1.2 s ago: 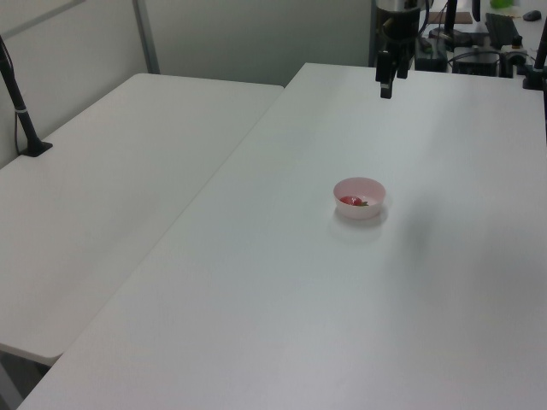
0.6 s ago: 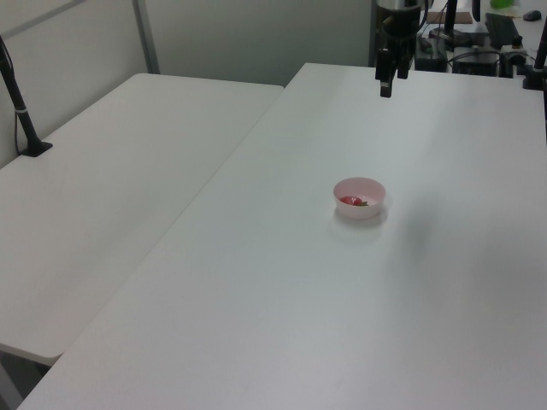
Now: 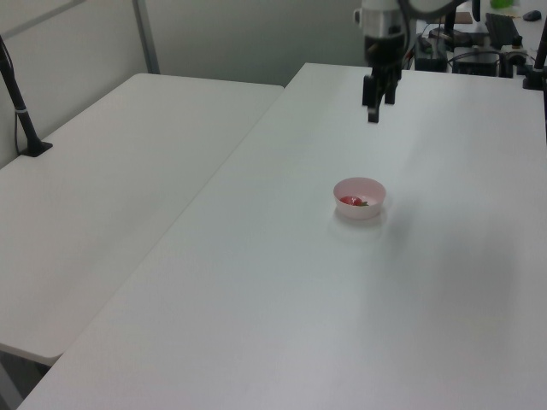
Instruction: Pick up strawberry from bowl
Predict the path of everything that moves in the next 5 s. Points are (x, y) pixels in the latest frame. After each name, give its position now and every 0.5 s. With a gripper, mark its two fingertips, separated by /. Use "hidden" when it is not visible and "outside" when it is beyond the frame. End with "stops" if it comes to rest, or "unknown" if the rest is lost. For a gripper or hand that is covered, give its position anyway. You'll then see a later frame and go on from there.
red strawberry: (353, 203) (353, 203) (355, 202) (359, 201) (360, 202) (361, 202) (361, 202) (361, 202) (361, 201) (359, 198) (353, 180)
gripper: (388, 107)/(373, 124) (362, 163)/(345, 180) (357, 185)/(340, 200) (363, 198)/(349, 212) (363, 200)/(348, 213) (353, 186)/(335, 201) (356, 166)/(336, 178) (371, 181)/(354, 194) (371, 194)/(357, 207) (369, 199)/(361, 206) (358, 177)/(350, 184)

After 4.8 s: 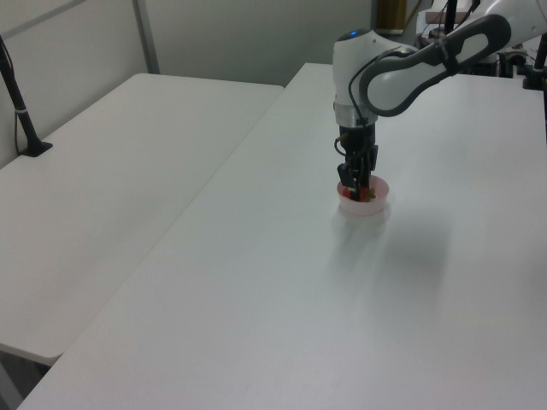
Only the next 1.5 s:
red strawberry: (357, 194) (361, 168) (386, 160) (395, 149)
gripper: (363, 192)/(355, 199) (361, 155)/(352, 162) (376, 140)/(367, 148) (373, 111)/(357, 125)

